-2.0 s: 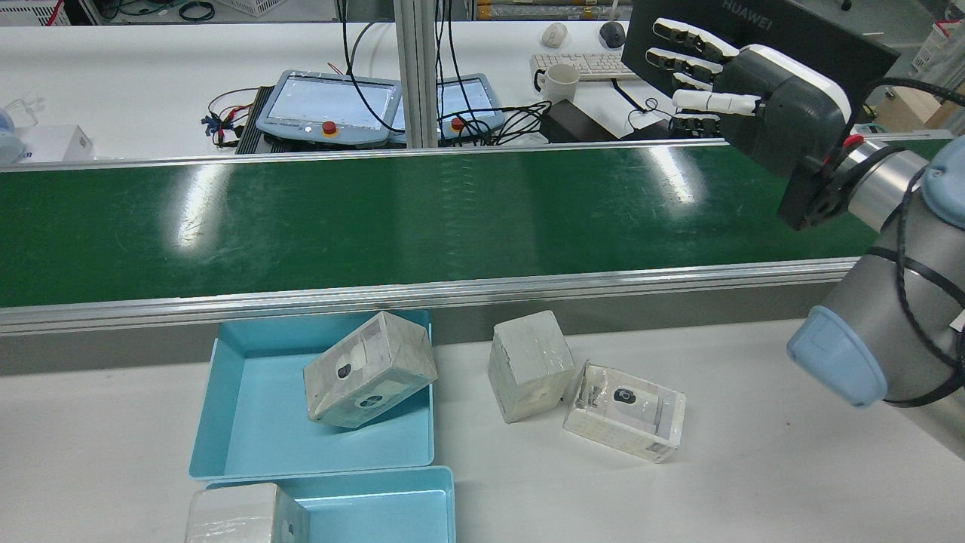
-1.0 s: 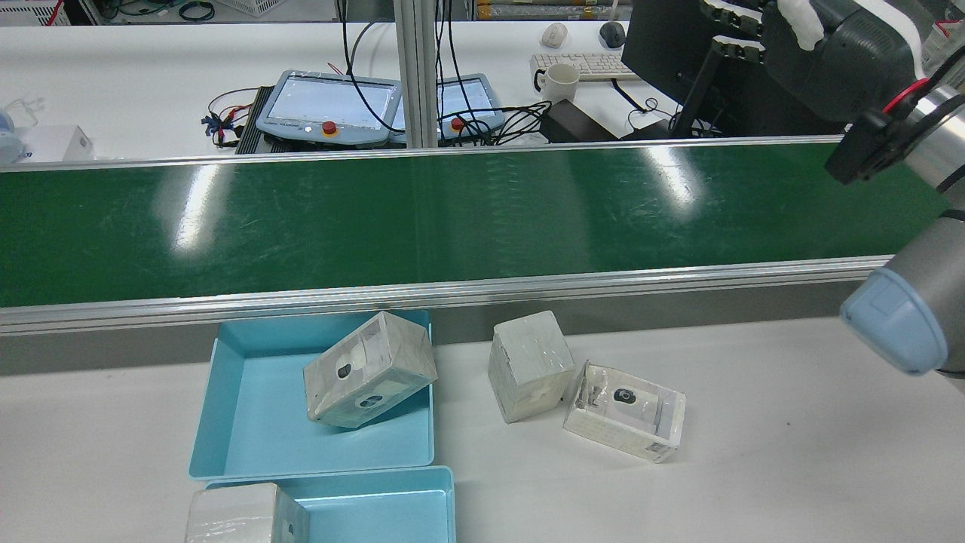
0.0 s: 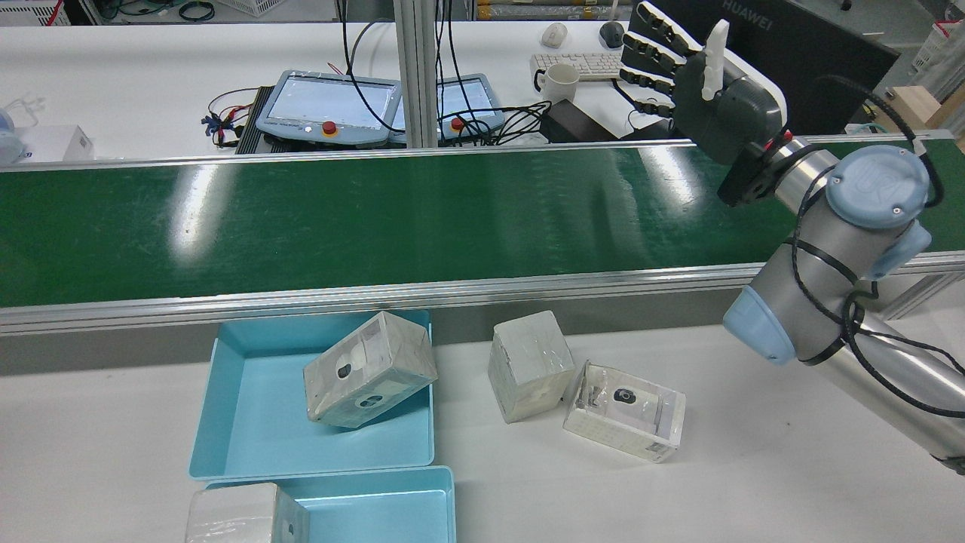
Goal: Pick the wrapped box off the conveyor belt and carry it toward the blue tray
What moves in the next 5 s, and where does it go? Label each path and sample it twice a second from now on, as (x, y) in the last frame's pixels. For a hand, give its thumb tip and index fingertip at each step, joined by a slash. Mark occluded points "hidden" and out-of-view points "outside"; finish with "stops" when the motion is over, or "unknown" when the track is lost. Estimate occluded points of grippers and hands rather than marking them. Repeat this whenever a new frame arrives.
tall wrapped white box: hidden hidden (0, 189) (0, 187) (4, 184) (18, 182) (39, 180) (67, 178) (92, 177) (118, 175) (148, 174)
five-fingered robot hand: (722, 23)/(638, 6) (646, 73)/(620, 0) (669, 78)/(627, 25) (669, 85)/(623, 53) (657, 94)/(609, 63) (645, 96)/(601, 62) (639, 92)/(599, 57) (636, 89)/(593, 63) (641, 87)/(594, 58) (634, 90)/(592, 68) (626, 97)/(585, 75)

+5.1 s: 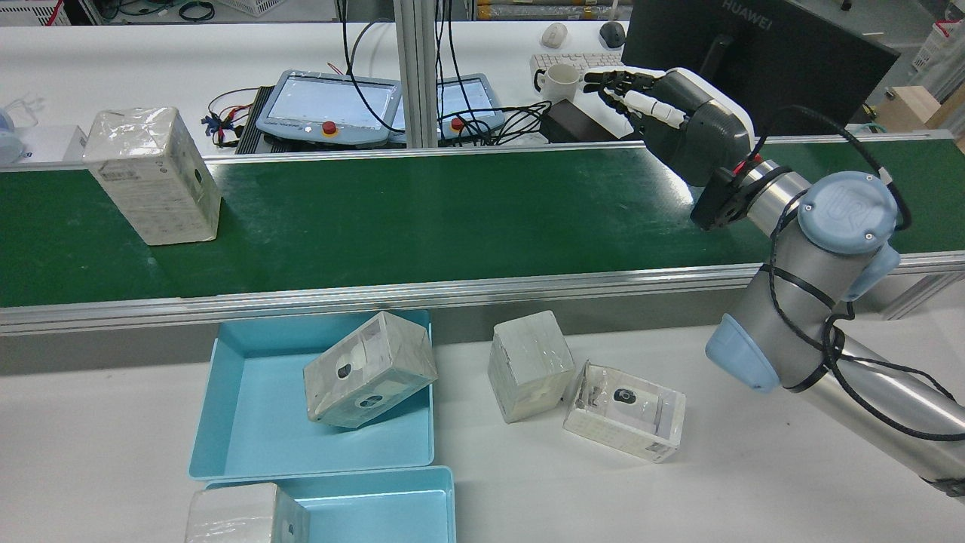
tall wrapped white box: (152, 173) (181, 172) (209, 172) (239, 171) (268, 169) (296, 168) (324, 167) (352, 165) (380, 164) (407, 164) (435, 163)
plastic-wrapped white box: (246, 531) (246, 531) (246, 531) (254, 533) (33, 501) hidden hidden hidden hidden hidden hidden
five-fingered robot hand: (626, 98)/(584, 75) (626, 98)/(584, 75) (623, 95)/(582, 72) (600, 116)/(575, 68) (589, 122)/(568, 64) (586, 133)/(562, 67) (578, 141)/(555, 75) (574, 140)/(550, 74) (573, 132)/(549, 64) (562, 141)/(540, 75) (551, 150)/(530, 86)

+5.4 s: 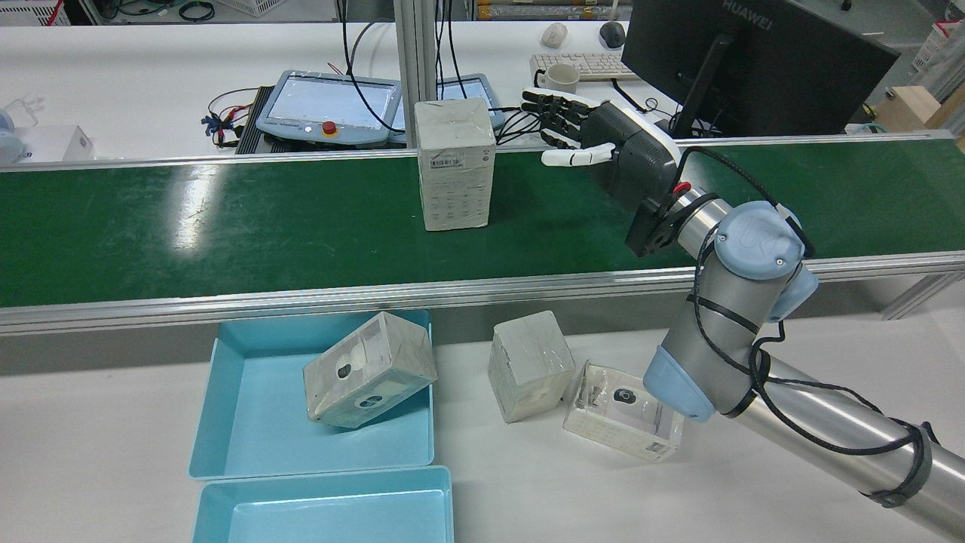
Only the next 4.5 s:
tall wrapped white box: (455, 163) (481, 162) (508, 160) (530, 160) (527, 171) (498, 172) (407, 228) (335, 282) (248, 458) hidden
five-fingered robot hand: (543, 157)/(523, 94) (543, 157)/(524, 94) (540, 164)/(525, 102) (535, 171)/(524, 110) (534, 165)/(522, 111) (515, 153)/(491, 99) (424, 213)/(403, 136) (335, 296)/(315, 186) (309, 331)/(305, 172) (357, 288)/(348, 140)

